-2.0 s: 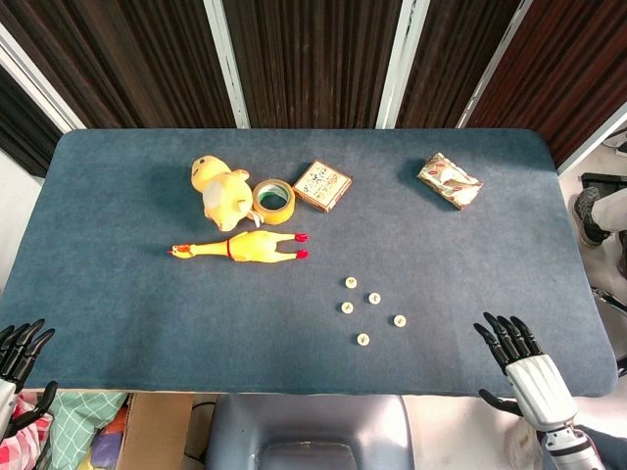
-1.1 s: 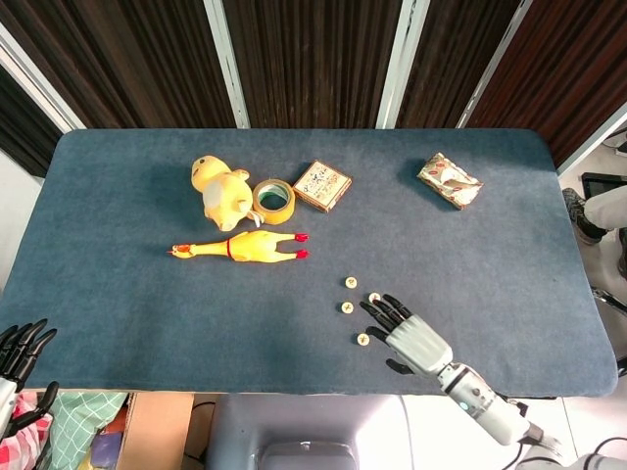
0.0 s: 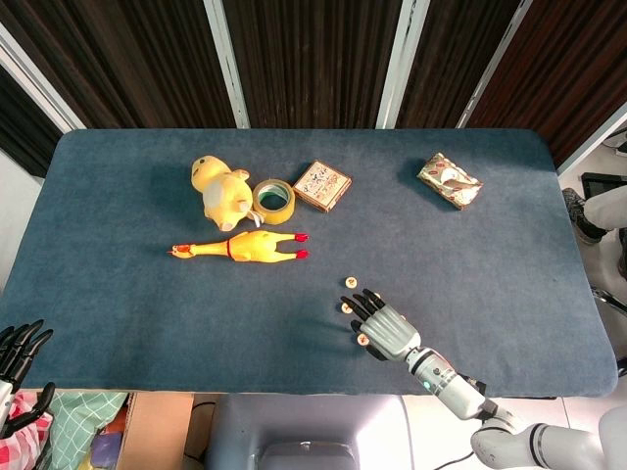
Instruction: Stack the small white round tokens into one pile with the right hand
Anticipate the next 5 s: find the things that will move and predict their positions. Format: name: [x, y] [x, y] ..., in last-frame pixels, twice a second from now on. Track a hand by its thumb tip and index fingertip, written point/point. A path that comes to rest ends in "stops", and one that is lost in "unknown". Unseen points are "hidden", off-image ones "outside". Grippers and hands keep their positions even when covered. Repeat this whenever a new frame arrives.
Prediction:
small white round token: [362, 339] [363, 340] [352, 317] [349, 305] stops
small white round token: [374, 298] [374, 298] hidden hidden hidden hidden [374, 298] [375, 298] [363, 300] [347, 305] [347, 305]
right robot hand: [367, 348]/[356, 332] [366, 346]/[357, 333] [355, 324]/[348, 309] [351, 312]/[346, 298] [351, 312]/[344, 297] [354, 312]/[344, 293] [368, 308]/[361, 292] [375, 306]/[370, 292] [364, 308]/[359, 294] [347, 312]/[342, 299] [349, 312]/[343, 299]

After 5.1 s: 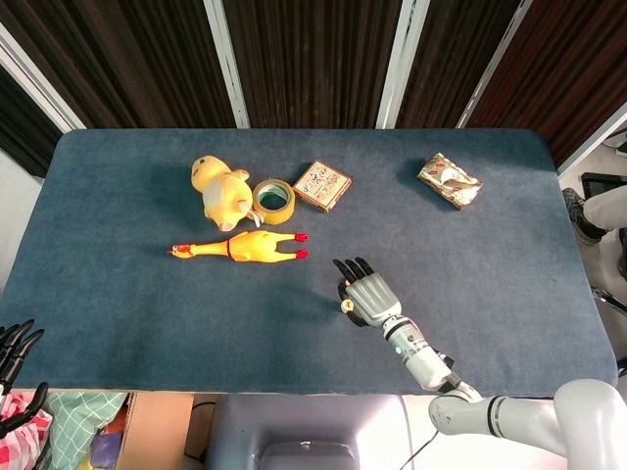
small white round token: [351, 282] [351, 282] [351, 282] [351, 282] [351, 282] [348, 286] [343, 296] [348, 304] stops
right robot hand: [349, 312]/[343, 299] [350, 311]/[339, 291] [360, 288]/[352, 267] [354, 291]/[348, 274] [352, 290]/[347, 277] [349, 294]/[344, 280] [344, 304]/[340, 289] [349, 312]/[344, 298] [348, 311]/[341, 295] [362, 315]/[350, 291] [394, 330]/[382, 308]

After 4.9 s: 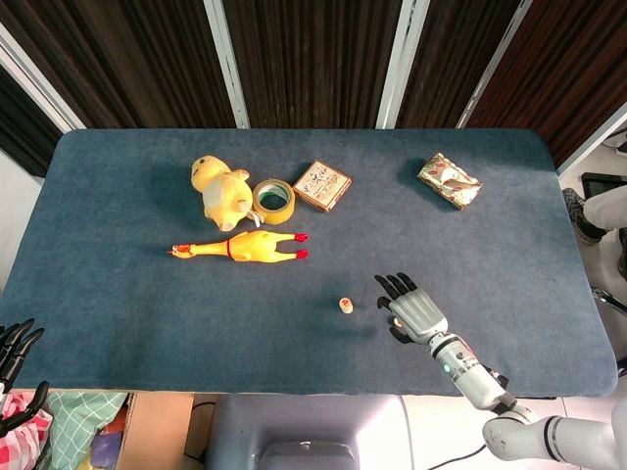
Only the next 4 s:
small white round token: [400, 320] [400, 320] [400, 321] [394, 320] [363, 307] [348, 301] stops
right robot hand: [391, 329]/[379, 306] [402, 332]/[392, 314] [402, 330]/[395, 315] [396, 328]/[390, 314] [365, 315]/[359, 300] [349, 310]/[343, 295] [346, 310]/[339, 293] [365, 312]/[352, 276] [449, 340]/[446, 285]

